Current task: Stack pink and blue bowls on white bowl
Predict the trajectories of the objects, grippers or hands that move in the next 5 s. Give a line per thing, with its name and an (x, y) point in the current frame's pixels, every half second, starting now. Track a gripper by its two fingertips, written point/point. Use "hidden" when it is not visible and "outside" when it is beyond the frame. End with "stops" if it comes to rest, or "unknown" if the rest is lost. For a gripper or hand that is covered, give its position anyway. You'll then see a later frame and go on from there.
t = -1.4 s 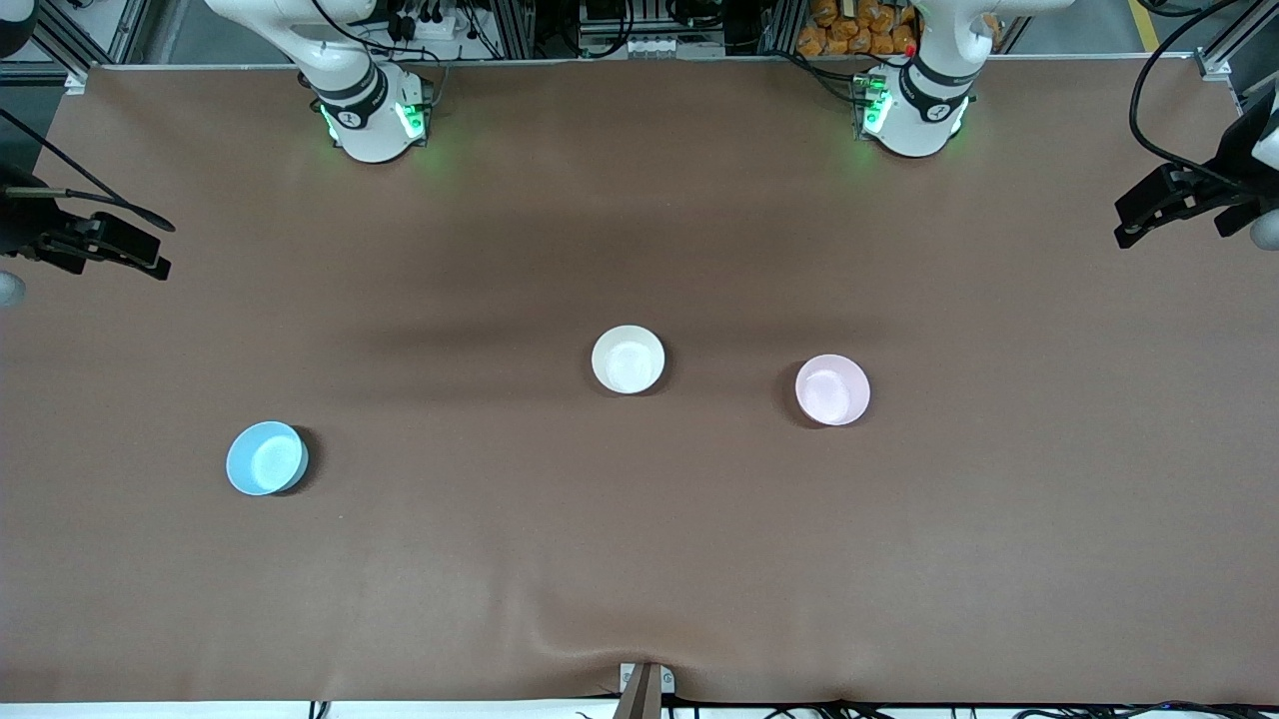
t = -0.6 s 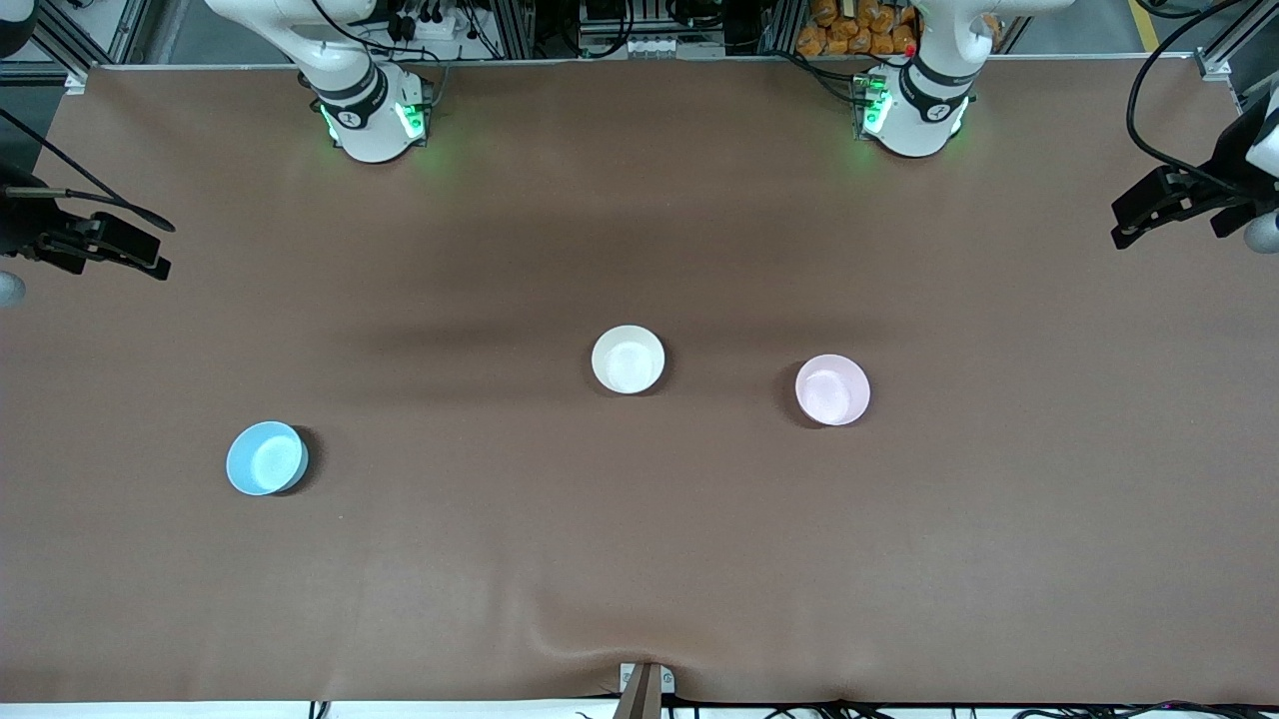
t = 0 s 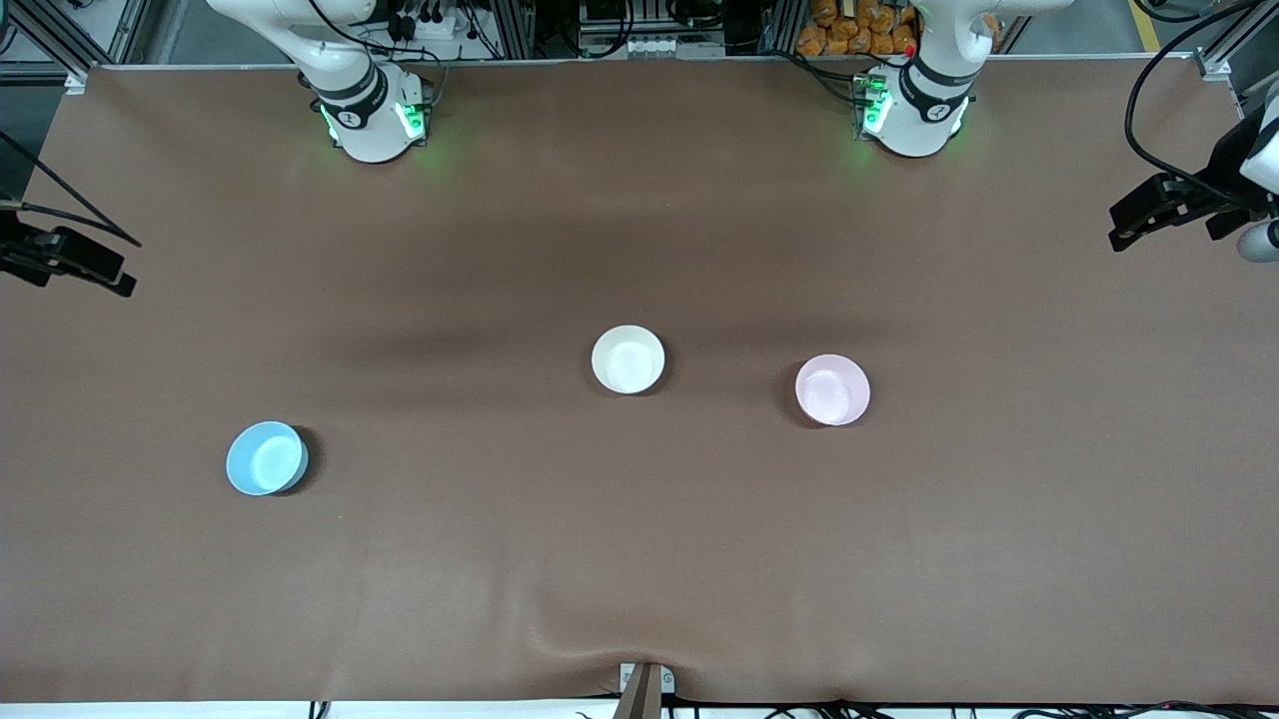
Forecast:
robot's left gripper: (1117, 244)/(1207, 233) (1111, 248)/(1196, 243) (1064, 287)/(1142, 284) (988, 344)/(1058, 346) (911, 393)/(972, 395) (844, 408)/(896, 408) (857, 400)/(883, 401) (864, 395)/(867, 395) (867, 398)/(869, 398) (885, 407)/(886, 407) (889, 407)/(891, 407)
robot's right gripper: (52, 280)/(129, 289) (43, 284)/(124, 294) (103, 338)/(181, 343) (191, 386)/(262, 385) (203, 432)/(264, 436) (188, 460)/(246, 459) (190, 464)/(245, 462) (218, 459)/(250, 459) (239, 462)/(241, 462) (235, 473)/(237, 473) (241, 473)/(243, 473)

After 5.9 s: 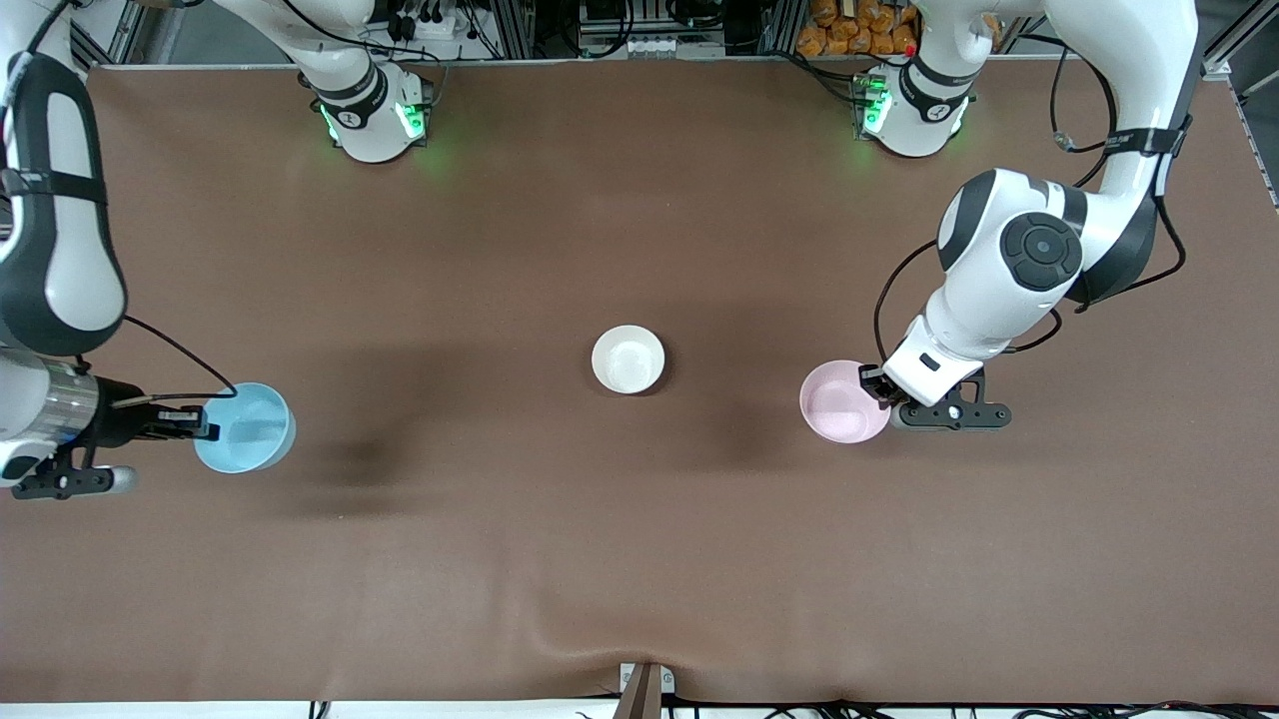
blue bowl: (244, 427) (253, 423) (282, 422) (309, 420) (375, 404) (444, 383) (515, 356) (586, 343) (610, 343) (635, 342) (645, 338)
pink bowl: (843, 401) (818, 386) (765, 371) (680, 355) (641, 347) (628, 344) (630, 356) stops
robot's left gripper: (882, 404)/(884, 404) (856, 391)/(858, 391) (807, 375)/(809, 375) (710, 360)/(711, 360) (671, 352)/(672, 352) (658, 348)/(660, 348) (652, 354)/(673, 357) (689, 390)/(746, 392) (901, 371)/(973, 362) (1052, 318)/(1131, 306) (1138, 263)/(1224, 251)
robot's right gripper: (213, 433)/(215, 433) (218, 429)/(220, 428) (248, 421)/(250, 422) (282, 411)/(283, 412) (348, 390)/(350, 390) (416, 365)/(418, 366) (480, 337)/(482, 338) (561, 322)/(562, 323) (605, 317)/(607, 318) (606, 329)/(608, 330) (615, 332)/(617, 332)

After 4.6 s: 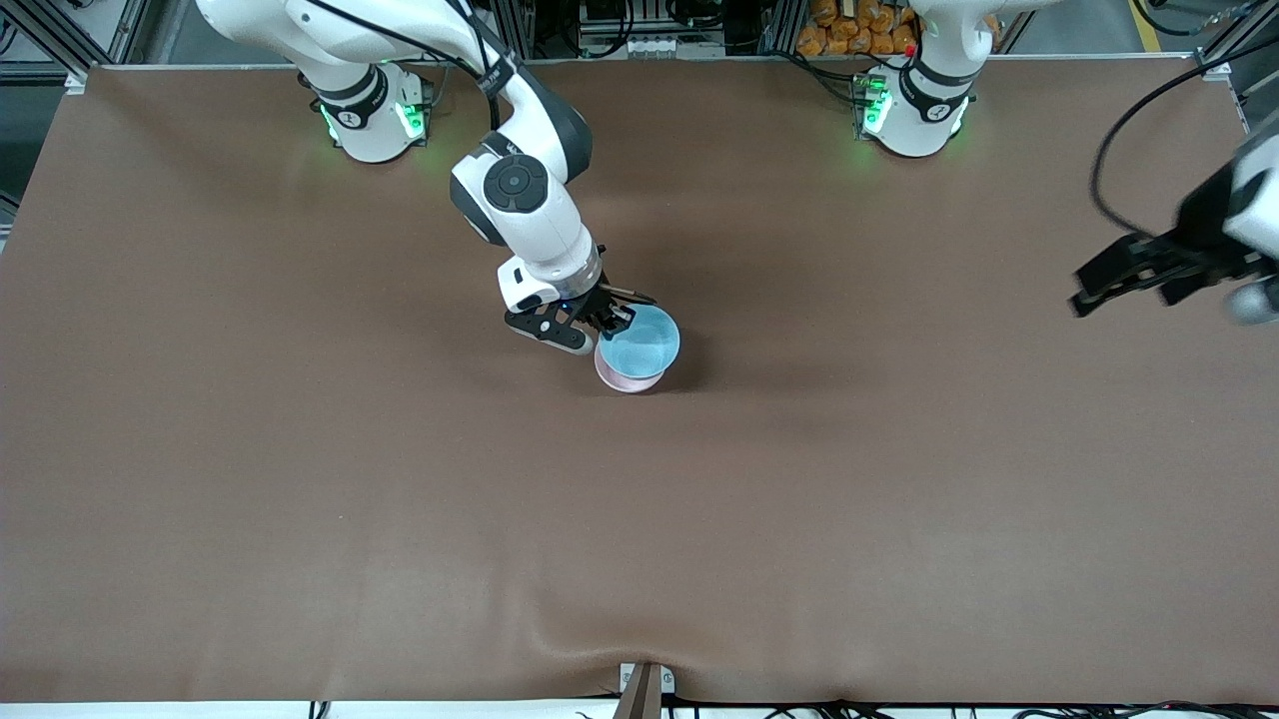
robot's left gripper: (1081, 309)/(1162, 297) (1137, 255)/(1222, 243) (1117, 225)/(1199, 212) (1099, 223)/(1182, 211) (1107, 225)/(1190, 212) (1108, 229)/(1191, 216) (1112, 229)/(1195, 216) (1115, 232)/(1198, 219) (1126, 231)/(1209, 217) stops
robot's right gripper: (608, 334)/(610, 334) (615, 331)/(617, 332) (609, 327)/(610, 328) (603, 331)/(605, 331) (602, 334)/(603, 334) (594, 335)/(607, 338) (573, 334)/(619, 344) (547, 357)/(597, 369) (492, 381)/(545, 396) (357, 382)/(417, 398) (278, 360)/(345, 370)

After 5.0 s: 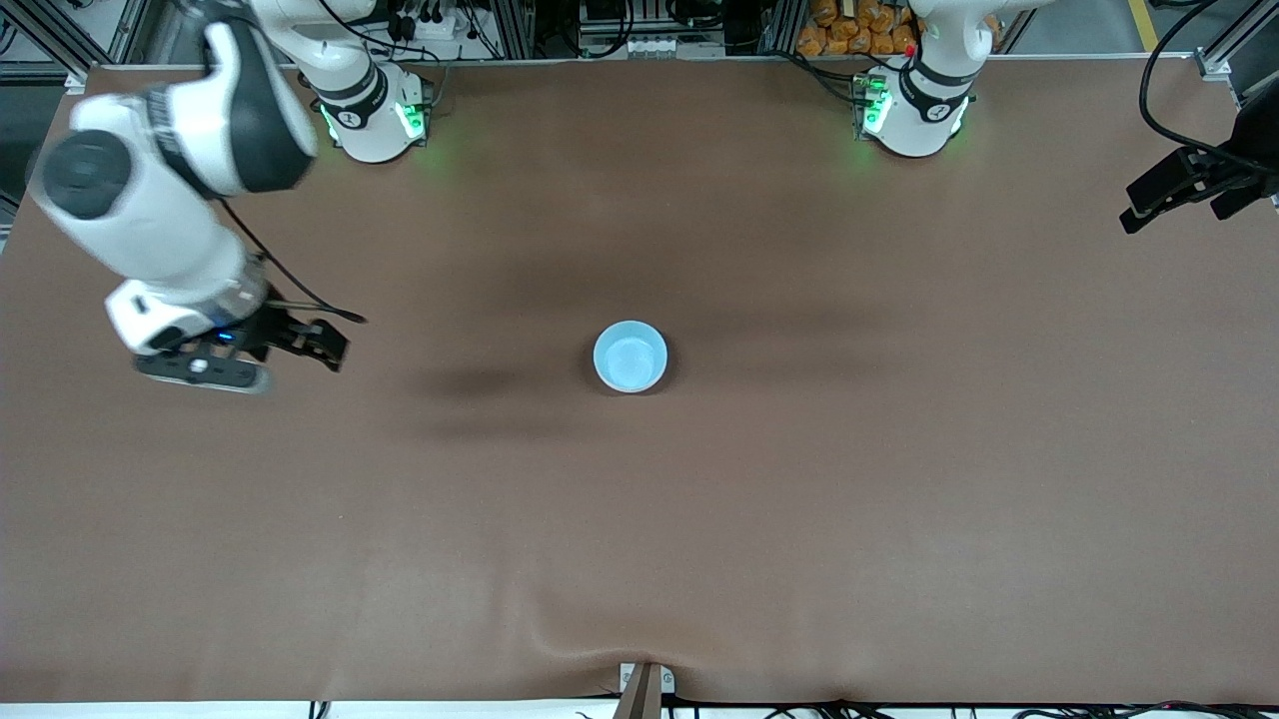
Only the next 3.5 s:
robot's right gripper: (269, 357)/(336, 365) (179, 332)/(249, 332) (126, 297)/(202, 296) (90, 249)/(173, 247) (84, 250)/(166, 250) stops

